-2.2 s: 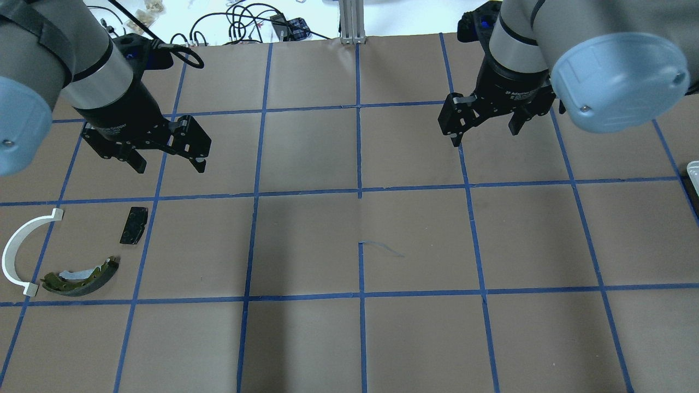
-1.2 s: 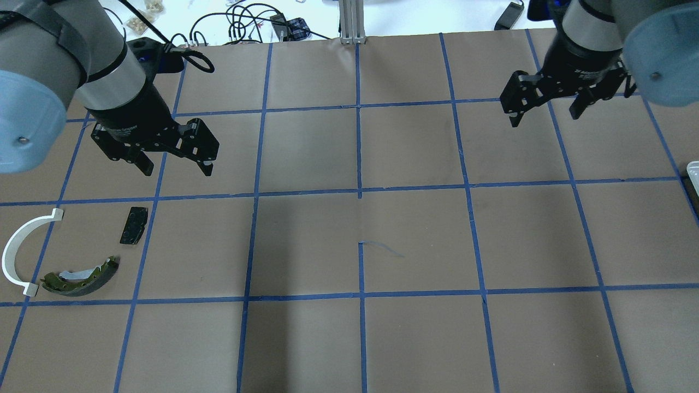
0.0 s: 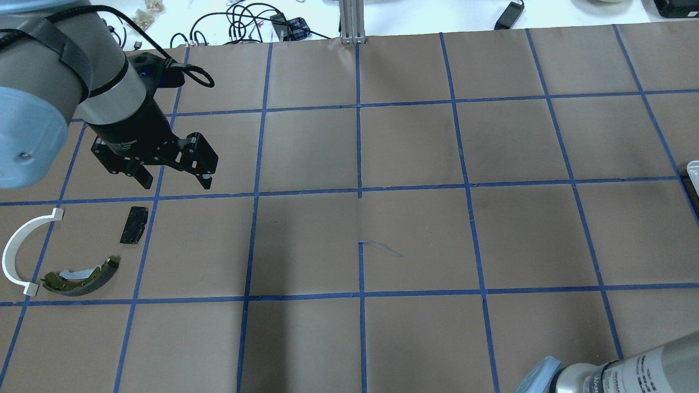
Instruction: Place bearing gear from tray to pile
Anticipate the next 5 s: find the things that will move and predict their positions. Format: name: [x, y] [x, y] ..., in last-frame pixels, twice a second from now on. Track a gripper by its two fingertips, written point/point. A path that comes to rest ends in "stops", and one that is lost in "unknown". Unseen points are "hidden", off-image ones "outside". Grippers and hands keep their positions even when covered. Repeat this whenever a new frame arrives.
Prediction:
small black bearing gear: hidden hidden hidden hidden hidden hidden hidden hidden [639, 145] [510, 136] hidden
robot's left gripper: [154, 185]/[207, 186] [156, 195]/[209, 196] [149, 199]/[203, 201] [146, 197]/[200, 199] [154, 191]/[208, 191] stops
robot's right gripper: outside outside outside outside outside outside outside outside [634, 142]/[645, 139] [438, 150]/[449, 149] [339, 207]/[349, 205]

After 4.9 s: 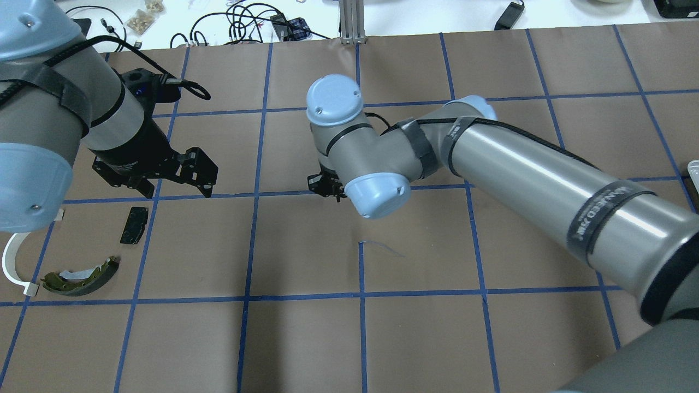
small black bearing gear: hidden [322, 219] [322, 219] [322, 219] [322, 219] [322, 219] [322, 219] [322, 219] [322, 219] [307, 205] [255, 179]
robot's left gripper: [156, 194]/[209, 193] [159, 192]/[211, 191] [174, 191]/[224, 189] [243, 195]/[288, 197] [284, 204]/[326, 208] [299, 209]/[338, 212] [307, 217]/[339, 220] [311, 219]/[336, 222] [316, 220]/[332, 222] [314, 211]/[324, 212] [253, 177]/[263, 178]
robot's right gripper: [344, 201]/[355, 199] [325, 217]/[344, 212] [401, 157]/[443, 152] [547, 137]/[590, 126] [683, 156]/outside outside outside outside outside outside outside

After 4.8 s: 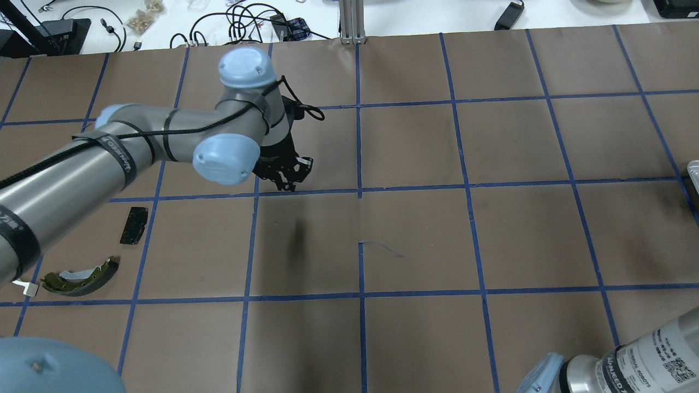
small black bearing gear: [287, 188] [203, 170] [130, 184] [117, 201] [105, 219] [97, 231] stops
robot's left gripper: [286, 190]/[297, 191] [198, 167]/[208, 169] [118, 189]/[128, 190] [84, 215]/[93, 216] [93, 226]/[102, 227] [94, 232]/[103, 233] [90, 230]/[107, 232] [82, 202]/[115, 207] [95, 179]/[132, 183] [148, 161]/[189, 164] [241, 176]/[283, 174]
robot's right gripper: outside outside outside outside [677, 152]/[681, 143] [562, 139]/[571, 134] [426, 164]/[436, 162] [334, 209]/[344, 209] [310, 233]/[328, 233] [348, 168]/[390, 168] [428, 123]/[479, 124]

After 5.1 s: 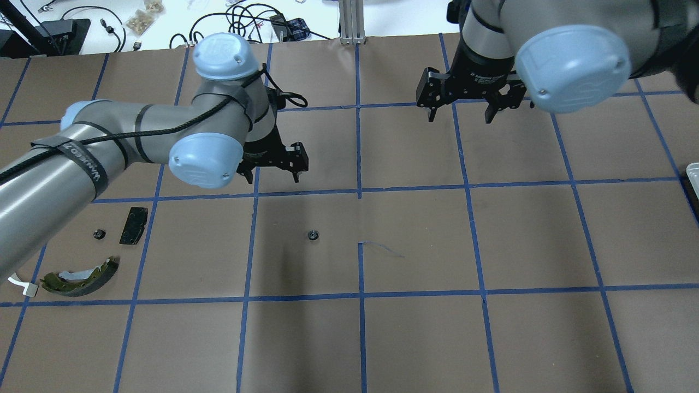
small black bearing gear: [312, 235] [312, 235] [312, 235] [312, 235] [312, 235] [311, 234] [291, 217] [236, 198] [129, 178] [83, 204] [79, 228]
robot's left gripper: [253, 180]/[294, 178] [278, 208]/[318, 208] [284, 224]/[323, 222] [289, 229]/[326, 228] [293, 234]/[325, 233] [303, 237]/[322, 236] [298, 223]/[307, 222] [227, 183]/[238, 183] [128, 179]/[138, 180] [69, 214]/[79, 215] [76, 229]/[86, 229]
robot's right gripper: [435, 118]/[488, 119] [477, 108]/[536, 104] [496, 129]/[559, 123] [500, 112]/[563, 107] [493, 122]/[555, 117] [485, 126]/[546, 123] stops

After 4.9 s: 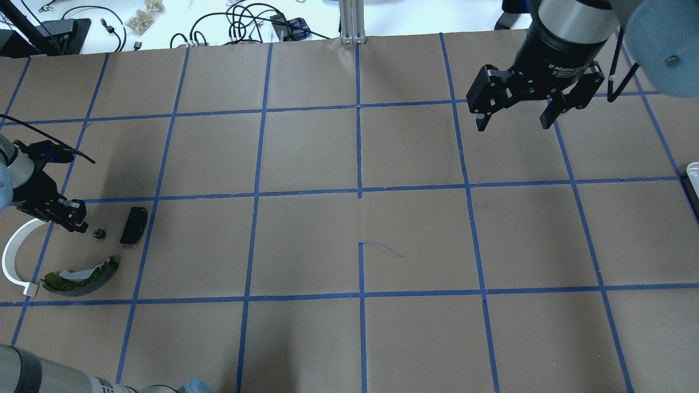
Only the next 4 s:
robot's left gripper: [76, 228]/[85, 229] [78, 231]/[87, 232] [78, 235]/[86, 235] [76, 236]/[94, 238] [53, 221]/[88, 223] [61, 186]/[102, 185] [108, 160]/[155, 159] [137, 162]/[191, 165] [146, 168]/[201, 173]

